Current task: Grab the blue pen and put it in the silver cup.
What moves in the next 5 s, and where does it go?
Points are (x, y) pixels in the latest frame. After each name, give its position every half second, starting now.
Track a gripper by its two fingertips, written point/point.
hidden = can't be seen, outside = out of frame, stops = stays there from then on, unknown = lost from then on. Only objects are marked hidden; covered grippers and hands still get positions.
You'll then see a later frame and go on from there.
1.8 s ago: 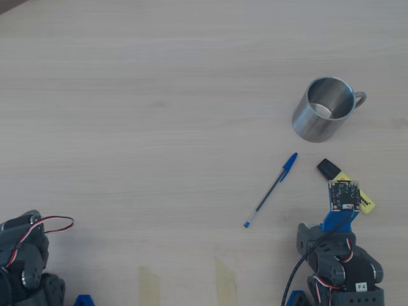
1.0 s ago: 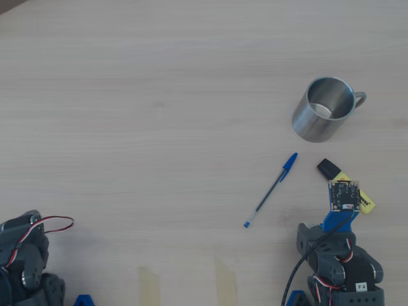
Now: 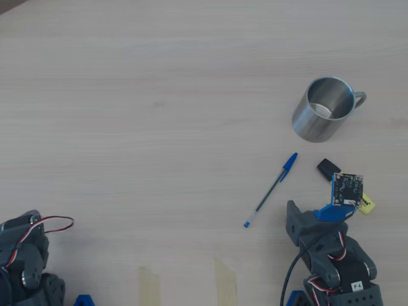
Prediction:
gripper: (293, 192)/(307, 206) (281, 182)/(292, 198) (276, 164)/(285, 180) (284, 171)/(293, 189) (282, 167)/(290, 183) (279, 169)/(288, 186) (276, 169)/(285, 186) (276, 169)/(285, 186) (277, 173)/(286, 190) (280, 181)/(290, 199) (280, 184)/(291, 203)

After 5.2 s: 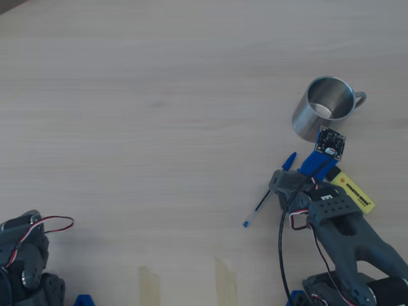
gripper: (278, 184)/(289, 202) (275, 183)/(287, 201) (272, 179)/(284, 197) (268, 175)/(280, 193) (268, 175)/(280, 193) (268, 175)/(277, 187) (268, 175)/(275, 185) (270, 175)/(276, 184) (273, 177)/(275, 180) stops

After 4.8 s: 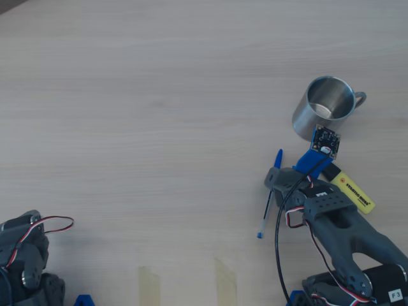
blue pen: (270, 194) (271, 199) (266, 194) (257, 174) (256, 151) (256, 126) (273, 104) (290, 85) (310, 76) (336, 72) (351, 75)
gripper: (274, 180)/(275, 181) (274, 180)/(275, 182) (270, 168)/(271, 170) (261, 147)/(262, 148) (261, 125)/(262, 126) (266, 103)/(266, 104) (278, 83)/(278, 84) (307, 69)/(308, 69) (321, 66)/(322, 66) (346, 62)/(348, 62) (367, 62)/(368, 62)

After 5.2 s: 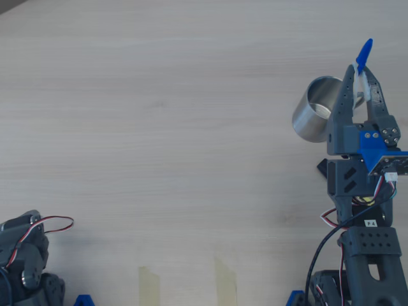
blue pen: (353, 77) (348, 70) (343, 61) (339, 48) (332, 56) (336, 61) (339, 69) (336, 84) (332, 95) (329, 100) (329, 101)
gripper: (364, 63)/(366, 64) (358, 52)/(359, 53) (353, 42)/(354, 42) (346, 30)/(347, 31) (341, 36)/(342, 36) (342, 41)/(343, 41) (348, 52)/(349, 53) (345, 68)/(346, 69) (339, 81)/(341, 82) (336, 87)/(337, 87) (336, 86)/(338, 87)

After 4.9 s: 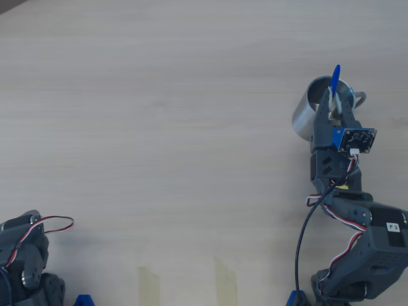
blue pen: (329, 101) (329, 101) (332, 97) (331, 93) (330, 89) stops
gripper: (336, 86)/(338, 87) (337, 86)/(338, 87) (335, 85)/(340, 88) (329, 81)/(350, 91) (329, 82)/(355, 95) (330, 81)/(356, 93) (339, 75)/(365, 86) (343, 83)/(366, 96) (342, 104)/(363, 119) (338, 129)/(358, 146) (334, 140)/(353, 161)

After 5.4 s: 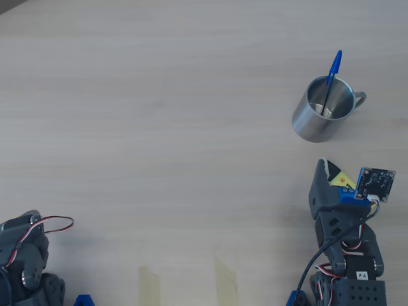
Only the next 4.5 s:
gripper: (328, 155)/(349, 178) (321, 175)/(343, 200) (314, 194)/(338, 221) (309, 214)/(327, 234) (308, 217)/(322, 232) (308, 217)/(317, 227) (314, 218)/(323, 227) (312, 218)/(312, 218) stops

